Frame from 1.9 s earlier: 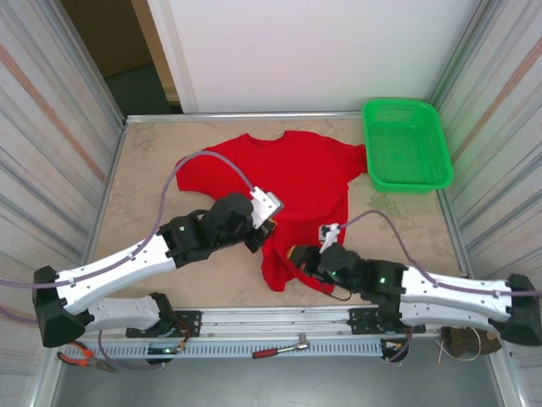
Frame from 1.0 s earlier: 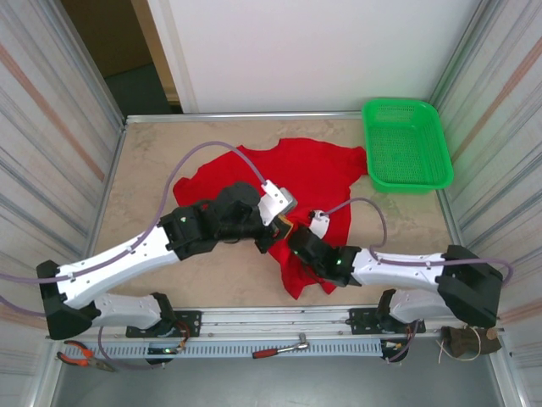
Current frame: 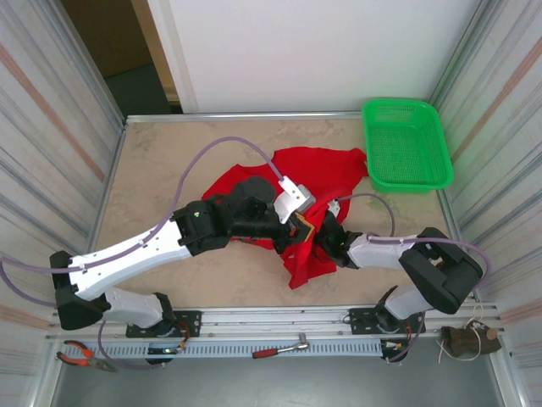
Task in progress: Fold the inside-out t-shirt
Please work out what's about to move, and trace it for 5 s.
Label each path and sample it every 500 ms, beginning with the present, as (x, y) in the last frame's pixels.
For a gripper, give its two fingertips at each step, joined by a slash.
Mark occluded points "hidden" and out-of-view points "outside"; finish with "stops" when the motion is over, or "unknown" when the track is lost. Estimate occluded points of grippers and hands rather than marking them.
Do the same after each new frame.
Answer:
red t-shirt: (297, 207) (292, 210) (289, 212) (293, 218) (296, 222) (295, 222) (291, 221) (282, 200) (274, 180) (271, 179) (269, 182)
robot's left gripper: (313, 230)/(313, 230) (342, 217)/(342, 217) (350, 238)/(350, 239) (375, 252)/(375, 253) (379, 254)/(379, 254) (379, 254)/(379, 254) (360, 229)/(360, 229) (296, 166)/(296, 166) (229, 155)/(229, 155) (207, 174)/(222, 167) (237, 131)/(257, 137)
robot's right gripper: (299, 213)/(299, 214) (281, 208)/(281, 208) (265, 192)/(265, 192) (266, 182)/(273, 193) (261, 175)/(272, 191) (269, 178)/(280, 195) (286, 202)/(286, 202) (278, 202)/(278, 203) (261, 162)/(261, 162) (270, 120)/(270, 120) (269, 117)/(269, 117)

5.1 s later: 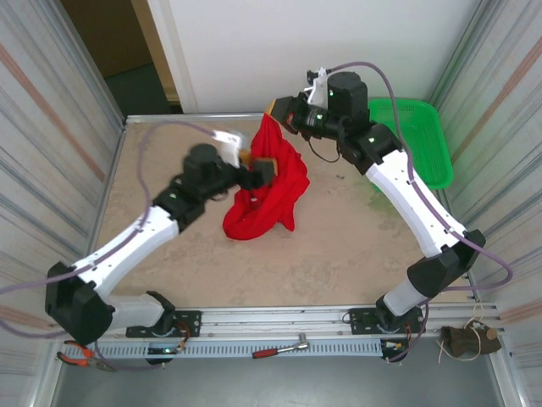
red t-shirt: (268, 183) (282, 172) (295, 162) (283, 157) (278, 158) (274, 159) (273, 170) (279, 173) (283, 172) (286, 186) (279, 186)
robot's left gripper: (256, 156)/(275, 163) (257, 196)/(279, 204) (243, 140)/(265, 150) (269, 139)/(272, 140) (243, 50)/(243, 50) (250, 78)/(250, 78) (269, 119)/(269, 119) (259, 112)/(266, 112) (260, 187)/(276, 190) (260, 152)/(260, 152) (252, 110)/(252, 110)
robot's right gripper: (269, 109)/(269, 109) (291, 36)/(291, 36) (287, 67)/(287, 67) (289, 70)/(289, 70) (306, 109)/(318, 125) (292, 159)/(307, 169) (282, 120)/(303, 119) (281, 130)/(282, 130) (285, 127)/(286, 127) (307, 161)/(308, 162) (312, 129)/(313, 129)

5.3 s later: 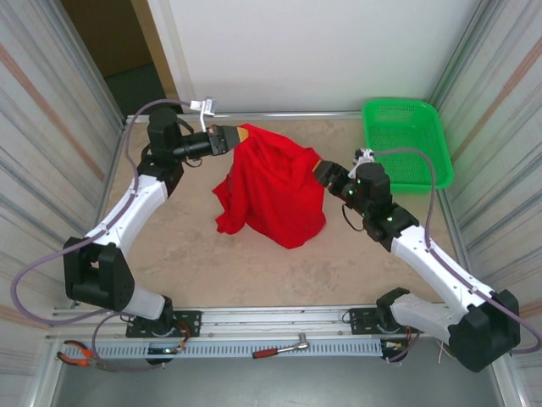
red t-shirt: (274, 187) (253, 195) (267, 203) (266, 210) (263, 214) (263, 215) (267, 213) (270, 211) (270, 211) (274, 212) (282, 225)
robot's left gripper: (248, 134)/(249, 134) (262, 139)/(262, 139) (268, 150)/(268, 150) (254, 159)/(254, 159) (253, 164)/(254, 164) (227, 221)/(239, 213) (243, 192)/(244, 191) (260, 163)/(261, 164) (267, 163)/(268, 164) (230, 168)/(242, 167) (256, 200)/(271, 196)
robot's right gripper: (317, 165)/(330, 172) (294, 154)/(317, 151) (274, 160)/(289, 155) (304, 158)/(304, 158) (286, 169)/(304, 170) (298, 207)/(303, 208) (307, 239)/(321, 242) (293, 154)/(313, 152) (272, 171)/(279, 167) (291, 174)/(291, 174) (291, 195)/(292, 195)

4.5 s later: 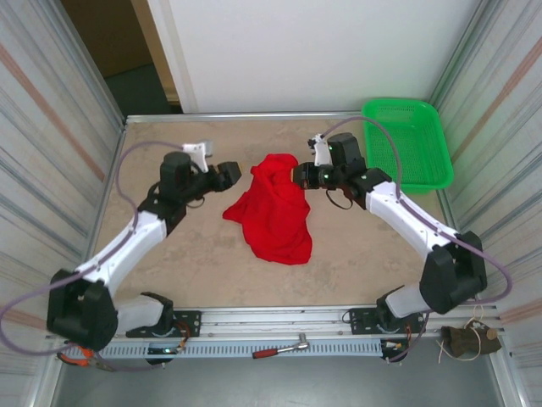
red t-shirt: (274, 212) (282, 225) (273, 212) (257, 198) (254, 202) (257, 204) (259, 205) (261, 203) (263, 201) (264, 198) (264, 204)
robot's left gripper: (229, 169)/(242, 167) (256, 200)/(271, 196) (262, 173)/(262, 173) (265, 155)/(265, 155) (271, 168)/(272, 168) (260, 169)/(260, 169) (232, 166)/(243, 167) (263, 179)/(275, 181) (267, 177)/(268, 178) (263, 161)/(264, 161) (265, 164)/(265, 164)
robot's right gripper: (291, 174)/(291, 174) (291, 195)/(291, 195) (295, 199)/(296, 200) (287, 187)/(309, 189) (273, 182)/(289, 180) (275, 185)/(275, 184) (287, 181)/(287, 181) (288, 181)/(288, 181) (288, 181)/(288, 181) (301, 173)/(312, 178) (289, 166)/(308, 161)

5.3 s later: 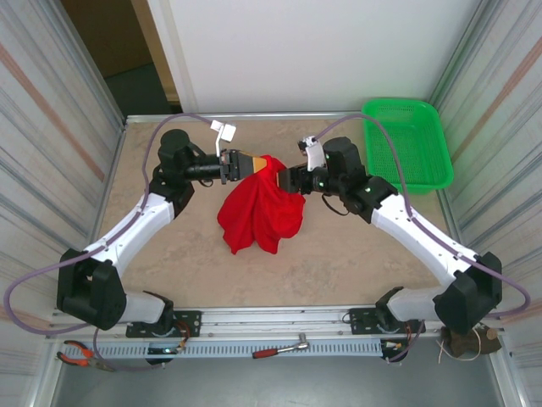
robot's left gripper: (265, 164)/(265, 164) (251, 160)/(253, 160) (250, 185)/(260, 190) (269, 204)/(284, 207) (275, 181)/(275, 181) (274, 148)/(274, 148) (275, 154)/(275, 154) (253, 150)/(253, 150) (239, 160)/(242, 155) (257, 174)/(269, 181) (272, 180)/(272, 180)
robot's right gripper: (278, 175)/(290, 171) (295, 165)/(295, 165) (292, 165)/(292, 165) (291, 164)/(291, 164) (292, 164)/(292, 164) (307, 166)/(317, 169) (293, 169)/(307, 167) (301, 160)/(301, 160) (298, 158)/(298, 158) (297, 159)/(297, 159) (299, 163)/(299, 163)

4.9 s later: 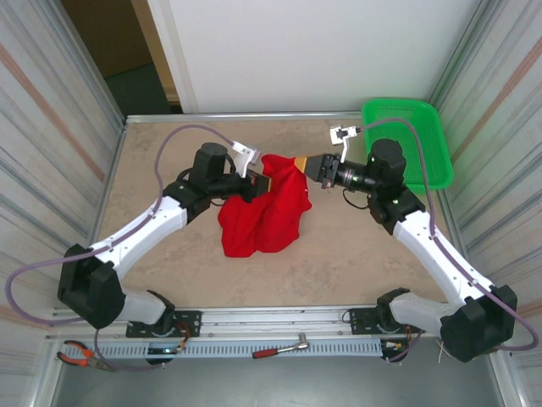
red t-shirt: (266, 209) (276, 219) stops
robot's left gripper: (272, 182)/(273, 182) (287, 207)/(288, 208) (256, 204)/(269, 208) (209, 196)/(224, 190) (207, 196)/(222, 190) (249, 209)/(263, 207) (292, 226)/(306, 227) (305, 230)/(305, 230) (295, 185)/(295, 185) stops
robot's right gripper: (297, 160)/(297, 160) (313, 201)/(322, 204) (315, 202)/(331, 204) (274, 245)/(287, 241) (296, 223)/(296, 223) (325, 210)/(326, 210) (336, 230)/(336, 230) (341, 229)/(341, 229) (331, 230)/(340, 233) (310, 201)/(328, 199) (307, 187)/(321, 187)

